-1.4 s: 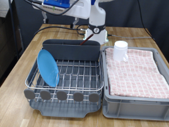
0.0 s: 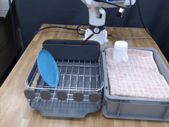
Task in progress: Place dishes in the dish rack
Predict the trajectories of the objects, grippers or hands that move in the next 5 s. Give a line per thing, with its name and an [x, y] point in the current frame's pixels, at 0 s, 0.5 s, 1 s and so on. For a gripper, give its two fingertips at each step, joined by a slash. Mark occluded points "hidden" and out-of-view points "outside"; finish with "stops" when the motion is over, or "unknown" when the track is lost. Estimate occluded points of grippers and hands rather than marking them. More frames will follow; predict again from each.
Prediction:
gripper: [100, 18]/[117, 17] [117, 19]/[133, 18] [125, 19]/[140, 18] [124, 21]/[138, 20] [123, 33]/[136, 31] [124, 45]/[137, 42] [122, 51]/[135, 48] [118, 55]/[131, 51] [118, 57]/[130, 53] [123, 56]/[126, 55] [124, 55]/[125, 55]

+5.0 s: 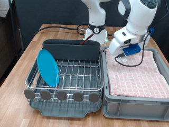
white mug: [120, 51] [116, 47] [112, 43] [108, 41] [107, 43] [105, 52] [103, 58] [99, 64] [100, 70] [99, 80] [98, 88]
gripper: [124, 55]/[125, 55] [124, 52]/[125, 52] [118, 45]/[120, 45] [109, 42]/[110, 42] [109, 44]/[111, 44] [105, 54]/[107, 54] [103, 58]/[105, 58] [100, 64]/[101, 65] [100, 70]/[102, 71] [99, 80]/[101, 80] [98, 90]/[100, 90]

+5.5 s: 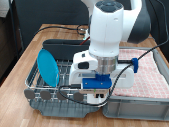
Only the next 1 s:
white mug: [97, 96] [96, 102] [95, 104]
gripper: [98, 96]/[99, 96] [95, 100]/[104, 99] [94, 92]/[113, 89]

